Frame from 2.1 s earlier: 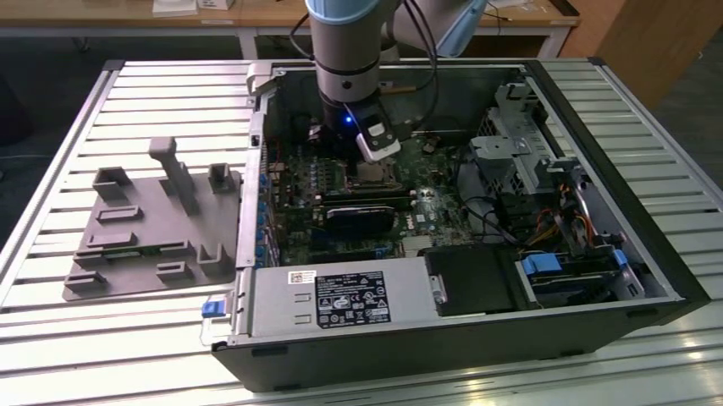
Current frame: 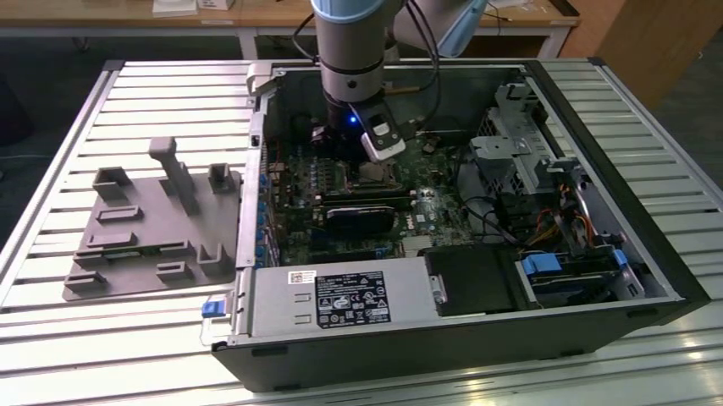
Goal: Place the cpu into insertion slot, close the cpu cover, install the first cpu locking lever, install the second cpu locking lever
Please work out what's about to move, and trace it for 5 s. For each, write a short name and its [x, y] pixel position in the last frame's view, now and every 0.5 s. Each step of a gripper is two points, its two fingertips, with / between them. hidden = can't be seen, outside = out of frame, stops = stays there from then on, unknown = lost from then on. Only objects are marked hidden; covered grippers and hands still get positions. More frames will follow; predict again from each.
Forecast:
gripper: [356, 178]/[356, 178] [357, 178]/[357, 178] [357, 176]/[357, 176] [357, 173]/[357, 173] [358, 174]/[358, 174] [359, 175]/[359, 175] [363, 175]/[363, 175] [370, 175]/[370, 175] [371, 174]/[370, 174] [371, 171]/[371, 171] [371, 166]/[371, 166]

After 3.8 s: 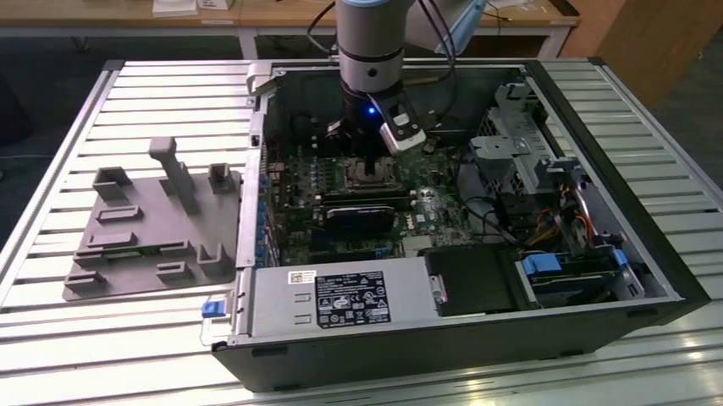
gripper: [371, 175]/[370, 175] [371, 173]/[371, 173] [371, 168]/[371, 168] [372, 164]/[371, 164] [372, 163]/[372, 163] [372, 163]/[372, 163] [372, 162]/[372, 162] [372, 162]/[372, 162] [369, 162]/[369, 162] [361, 163]/[361, 163] [352, 163]/[352, 163]

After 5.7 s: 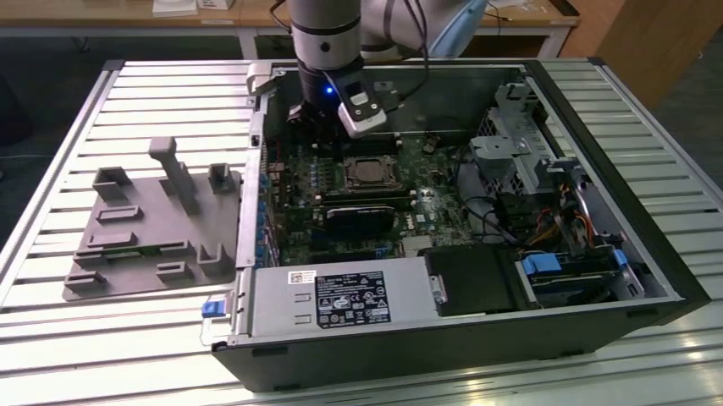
metal cpu locking lever: [340, 145] [340, 145] [340, 145] [340, 145] [340, 145] [340, 145] [340, 145] [340, 145] [343, 145] [350, 144] [359, 147]
gripper: [340, 164]/[340, 164] [336, 162]/[336, 162] [332, 158]/[332, 158] [330, 154]/[330, 154] [329, 149]/[329, 149] [328, 142]/[328, 142] [328, 140]/[328, 140] [329, 140]/[329, 140] [337, 139]/[337, 139] [349, 139]/[349, 139] [357, 138]/[356, 138]

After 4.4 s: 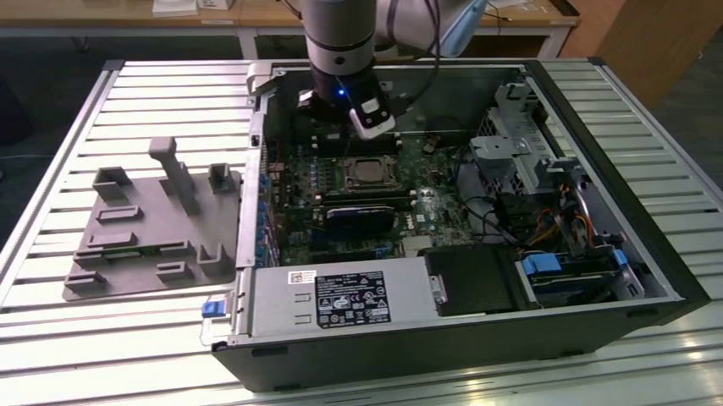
metal cpu locking lever: [348, 143] [357, 147] [363, 149] stops
gripper: [346, 139]/[346, 139] [356, 138]/[356, 138] [357, 138]/[357, 138] [361, 139]/[361, 139] [364, 141]/[364, 141] [365, 145]/[365, 145] [366, 148]/[366, 148] stops

